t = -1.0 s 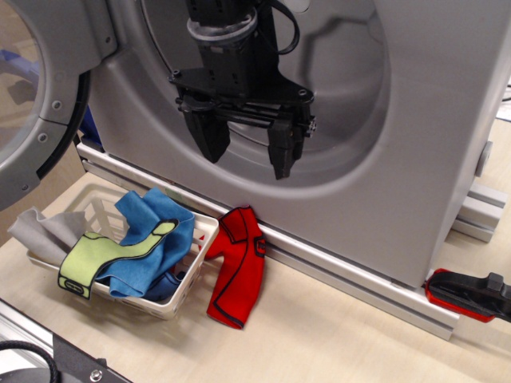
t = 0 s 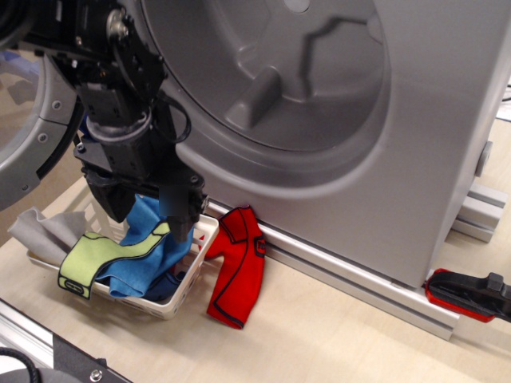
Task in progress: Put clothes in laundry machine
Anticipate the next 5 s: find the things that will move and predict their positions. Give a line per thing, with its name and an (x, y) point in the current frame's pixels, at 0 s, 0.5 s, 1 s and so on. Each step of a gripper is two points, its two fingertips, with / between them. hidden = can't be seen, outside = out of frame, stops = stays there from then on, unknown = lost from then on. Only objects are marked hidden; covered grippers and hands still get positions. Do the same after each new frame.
lime green sock: (105, 255) (106, 256) (108, 257) (117, 265) (117, 262) (115, 234) (113, 195) (163, 148) (224, 107) (245, 89) (259, 78)
blue cloth: (150, 242) (150, 242) (150, 244) (154, 253) (158, 250) (157, 230) (161, 192) (211, 139) (267, 99) (285, 80) (299, 69)
dark blue garment with black trim: (157, 281) (157, 281) (157, 281) (154, 284) (153, 282) (149, 274) (150, 249) (199, 196) (254, 150) (270, 141) (282, 144)
grey cloth: (65, 246) (65, 246) (65, 246) (67, 249) (65, 248) (61, 243) (64, 246) (77, 252) stops
black robot gripper: (118, 221)/(181, 240) (91, 237)/(146, 256) (95, 251)/(144, 266) (107, 265)/(147, 277) (123, 263)/(134, 266) (124, 230)/(134, 234) (126, 194)/(136, 197) (175, 144)/(184, 147) (235, 101)/(244, 105) (252, 82)/(260, 85) (266, 73)/(274, 75)

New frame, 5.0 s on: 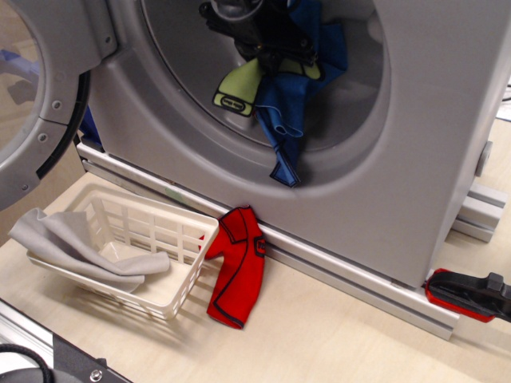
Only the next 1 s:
lime green sock: (259, 78) (258, 97) (265, 121)
blue cloth: (299, 69) (296, 85) (294, 94)
dark blue garment with black trim: (282, 144) (270, 160) (260, 169)
black robot gripper: (266, 73)/(274, 75) (239, 79)/(276, 90) (210, 81)/(266, 99)

